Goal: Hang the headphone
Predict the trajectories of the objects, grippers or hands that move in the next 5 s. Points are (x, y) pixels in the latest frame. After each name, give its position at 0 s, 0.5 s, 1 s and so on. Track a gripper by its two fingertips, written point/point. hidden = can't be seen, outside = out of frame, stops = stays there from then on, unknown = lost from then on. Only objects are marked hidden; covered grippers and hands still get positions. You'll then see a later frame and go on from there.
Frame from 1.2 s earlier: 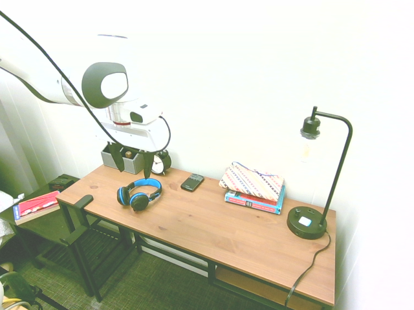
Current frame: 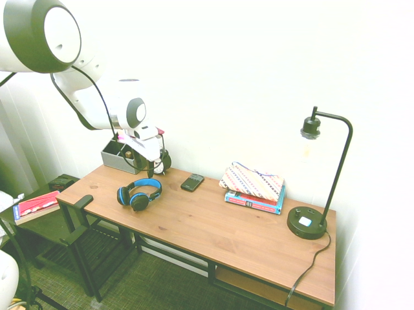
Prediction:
blue and black headphones: (139, 194) (139, 194) (139, 194) (139, 192) (135, 185) (117, 183) (76, 196) (58, 217) (62, 228) (66, 239) (69, 247)
gripper: (152, 176)/(142, 168) (150, 183)/(140, 174) (148, 184)/(140, 176) (147, 184)/(142, 179) (141, 180)/(141, 180) (112, 160)/(112, 160) (58, 186)/(58, 185) (40, 211)/(39, 211) (39, 234)/(39, 234) (49, 241)/(49, 240) (54, 239)/(54, 239)

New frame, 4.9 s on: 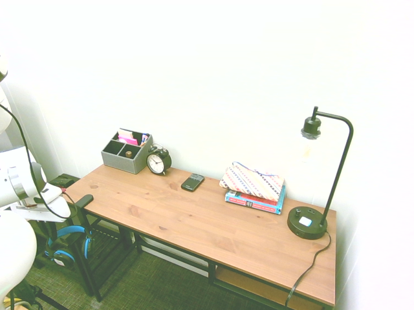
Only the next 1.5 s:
blue and black headphones: (69, 247) (74, 247) (85, 246) (86, 247)
gripper: (53, 238)/(53, 238) (56, 238)/(56, 238) (50, 222)/(42, 221) (80, 186)/(60, 185)

